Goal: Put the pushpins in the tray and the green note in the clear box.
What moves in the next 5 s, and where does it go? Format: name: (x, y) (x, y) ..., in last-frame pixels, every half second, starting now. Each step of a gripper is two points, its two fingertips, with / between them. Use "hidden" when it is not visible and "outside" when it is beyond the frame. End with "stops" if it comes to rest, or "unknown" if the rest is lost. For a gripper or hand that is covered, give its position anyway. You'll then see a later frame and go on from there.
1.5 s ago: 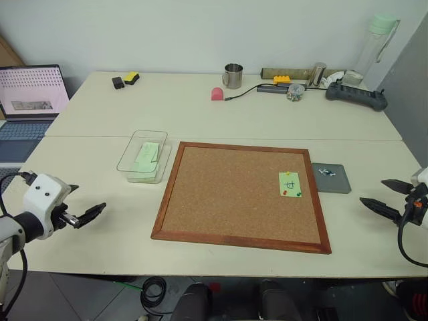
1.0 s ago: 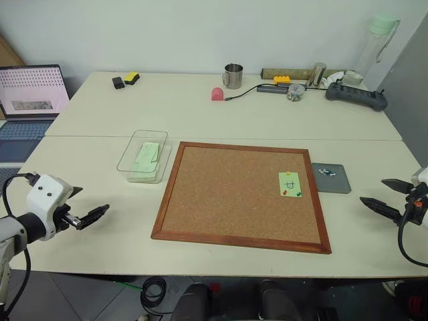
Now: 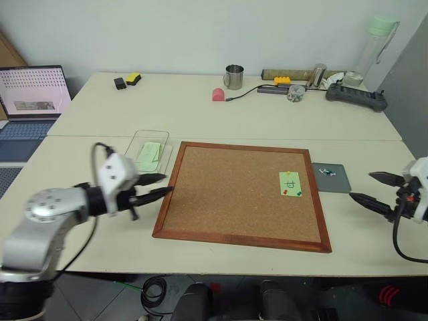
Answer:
yellow pushpin: (288, 173) (288, 173) (288, 173) (288, 173) (288, 173) (290, 172) (303, 167) (325, 163) (332, 176) (336, 175) hidden
left gripper: (166, 176)/(173, 188) (195, 182)/(200, 190) (224, 188)/(227, 192) (236, 191)/(238, 193) stops
right gripper: (368, 174)/(349, 194) (337, 169)/(321, 187) (306, 165)/(294, 181) (289, 168)/(283, 175) (287, 170)/(285, 172) (289, 170)/(287, 172) (303, 165)/(301, 167) (324, 161)/(322, 163) (335, 173)/(328, 179) (316, 184)/(307, 199) (299, 187)/(292, 201)

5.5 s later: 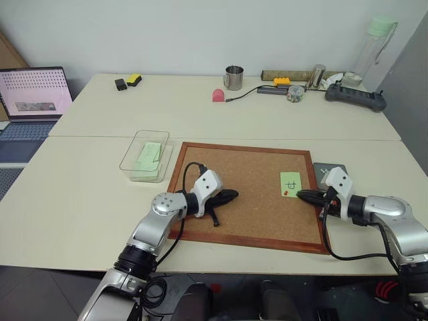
green pushpin: (300, 195) (301, 181) (329, 173) hidden hidden hidden hidden hidden hidden hidden hidden
red pushpin: (286, 193) (286, 193) (286, 193) (286, 193) (286, 193) (286, 193) (286, 191) (288, 182) (276, 173) (263, 175) (257, 178)
green paper note: (290, 185) (290, 185) (290, 185) (290, 185) (290, 185) (290, 185) (291, 182) (293, 172) (280, 158) (265, 157) (259, 162)
left gripper: (237, 192)/(239, 194) (237, 192)/(239, 194) (237, 192)/(239, 194) (237, 192)/(239, 194) (237, 192)/(239, 194) (237, 192)/(239, 194) (237, 191)/(239, 194) (235, 189)/(237, 193) (236, 164)/(248, 169) (250, 156)/(268, 156) (258, 156)/(261, 157)
right gripper: (298, 193)/(296, 195) (301, 179)/(299, 181) (329, 171)/(327, 173) (337, 164)/(320, 173) (291, 183)/(282, 201) (286, 186)/(282, 194) (285, 189)/(283, 191) (288, 180)/(286, 182) (275, 171)/(273, 173) (263, 173)/(261, 175) (257, 177)/(255, 179)

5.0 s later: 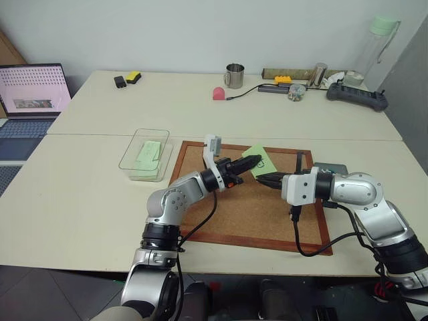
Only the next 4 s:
red pushpin: (257, 178) (261, 165) (322, 161) (330, 179) (329, 178) (329, 178) hidden hidden (329, 178)
green paper note: (259, 162) (250, 162) (244, 156) (239, 151) (215, 144) (155, 144) (136, 159) (144, 162) (144, 162)
left gripper: (258, 156)/(261, 157) (250, 156)/(253, 157) (244, 151)/(247, 152) (239, 146)/(241, 146) (215, 140)/(217, 140) (152, 132)/(158, 133) (130, 129)/(142, 130) (129, 124)/(157, 134) (80, 160)/(101, 185)
right gripper: (257, 177)/(255, 179) (260, 164)/(258, 166) (322, 159)/(320, 161) (340, 173)/(328, 181) (315, 155)/(304, 178) (283, 132)/(275, 159) (277, 144)/(270, 172) (279, 147)/(273, 175) (341, 171)/(332, 197)

